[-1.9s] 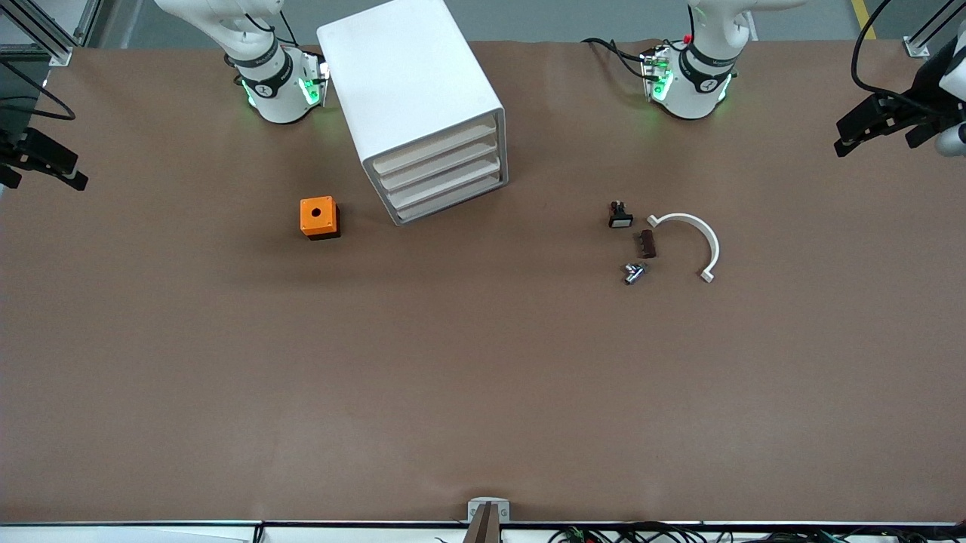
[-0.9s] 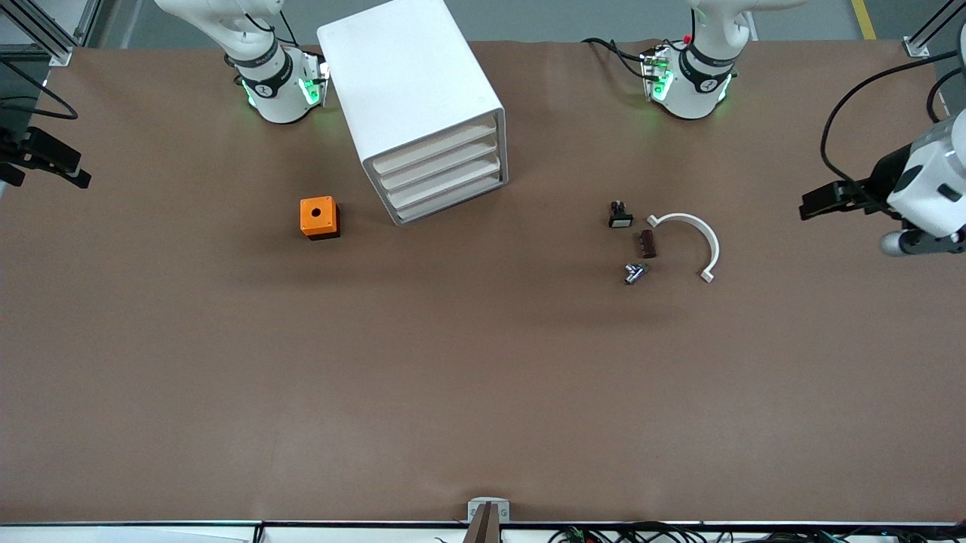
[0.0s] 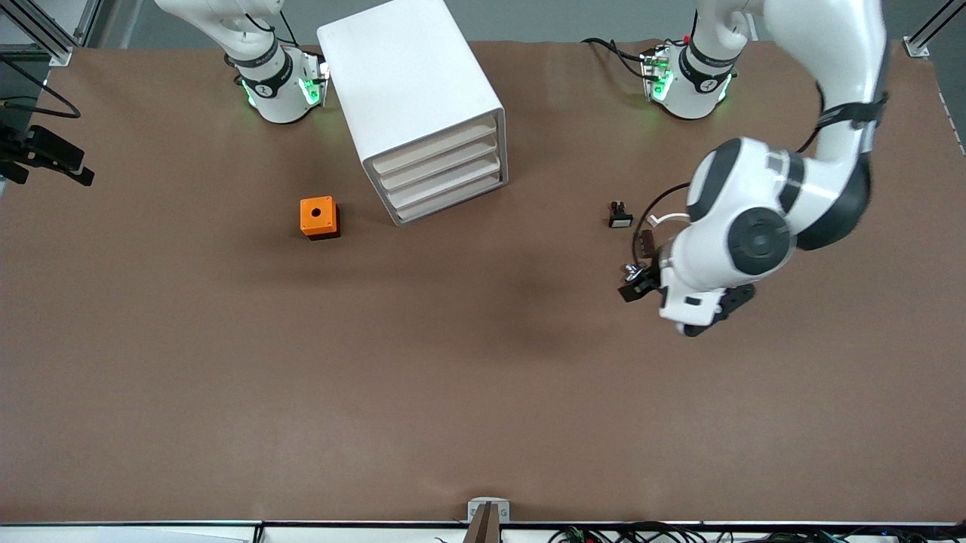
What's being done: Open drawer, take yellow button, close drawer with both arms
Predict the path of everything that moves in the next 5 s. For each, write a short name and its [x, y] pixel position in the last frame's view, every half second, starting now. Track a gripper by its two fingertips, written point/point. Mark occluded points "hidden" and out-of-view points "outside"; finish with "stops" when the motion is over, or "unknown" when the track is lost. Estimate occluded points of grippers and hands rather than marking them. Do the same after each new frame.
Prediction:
white drawer: [418, 97] [418, 97] [418, 97] [418, 97] [418, 97] [429, 121] [440, 148] [448, 167] stops
robot's left gripper: [627, 288]/[665, 261] [549, 268]/[568, 228] [500, 228]/[496, 183] [480, 181]/[475, 148] [461, 161]/[456, 138] [453, 145]/[450, 131] [464, 161]/[463, 157] [490, 207]/[489, 201] [518, 233]/[512, 207] [553, 261]/[546, 223] [573, 274]/[571, 227]
robot's right gripper: [28, 178]/[89, 180] [28, 179]/[89, 181] [14, 177]/[78, 179] [35, 209]/[96, 211] [65, 249]/[121, 252] [95, 238]/[147, 252] [189, 215]/[235, 243] [295, 193]/[333, 227] [379, 172]/[409, 208] [424, 166]/[449, 201] [449, 166]/[473, 200]

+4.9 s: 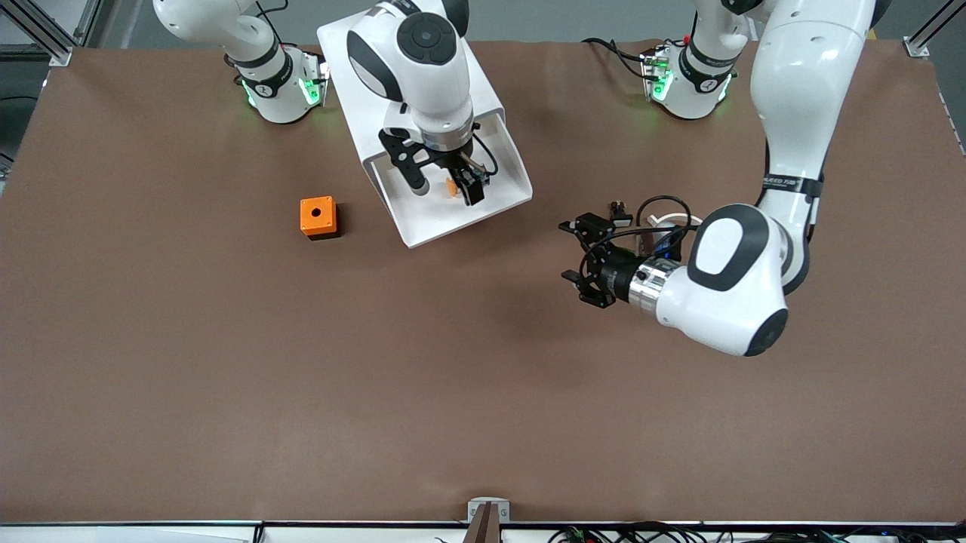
white drawer: [448, 172] [448, 172] [448, 172] [448, 172] [448, 172] [448, 172] [448, 172] [448, 172] [441, 159] [429, 129] [418, 97]
yellow button with black and blue body: [468, 180] [468, 180] [469, 184] [471, 185] [409, 225] [273, 283] [174, 317] [141, 334] [141, 338] [146, 339] [149, 339]
robot's left gripper: [564, 271]/[561, 226] [614, 284]/[614, 232] [638, 290]/[641, 236] [653, 290]/[662, 236] [654, 289]/[671, 239] [640, 291]/[669, 251] [551, 291]/[589, 263] [480, 262]/[522, 246] [452, 229]/[495, 218] [430, 196]/[471, 184] [423, 176]/[461, 161]
robot's right gripper: [446, 166]/[470, 201] [456, 166]/[479, 199] [464, 177]/[475, 193] [469, 181]/[479, 195] [410, 215]/[424, 229] [268, 280]/[286, 289] [167, 316]/[185, 320] [133, 333]/[150, 336] [134, 336]/[151, 337] [129, 338]/[158, 339] [117, 336]/[156, 337]

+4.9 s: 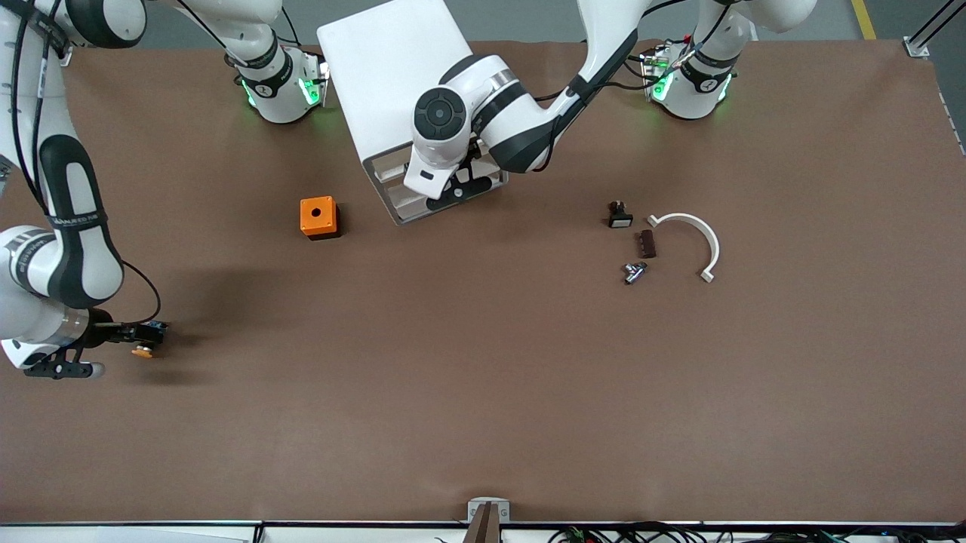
robot's left gripper: [422, 176]/[461, 161] [450, 212]/[489, 193] [560, 287]/[602, 261] [717, 262]/[769, 239] [812, 218]/[874, 202] [846, 160]/[914, 151] [829, 147]/[895, 139] [826, 138]/[891, 130] [822, 145]/[886, 139] [813, 160]/[877, 156] [813, 160]/[877, 157]
robot's right gripper: [117, 337]/[157, 339] [117, 312]/[159, 315] [81, 268]/[128, 273] [76, 246]/[128, 251] [72, 247]/[128, 252] [68, 248]/[125, 253] [63, 242]/[119, 247] [63, 207]/[118, 214] [58, 191]/[115, 198] [48, 190]/[106, 196] [32, 179]/[94, 184]

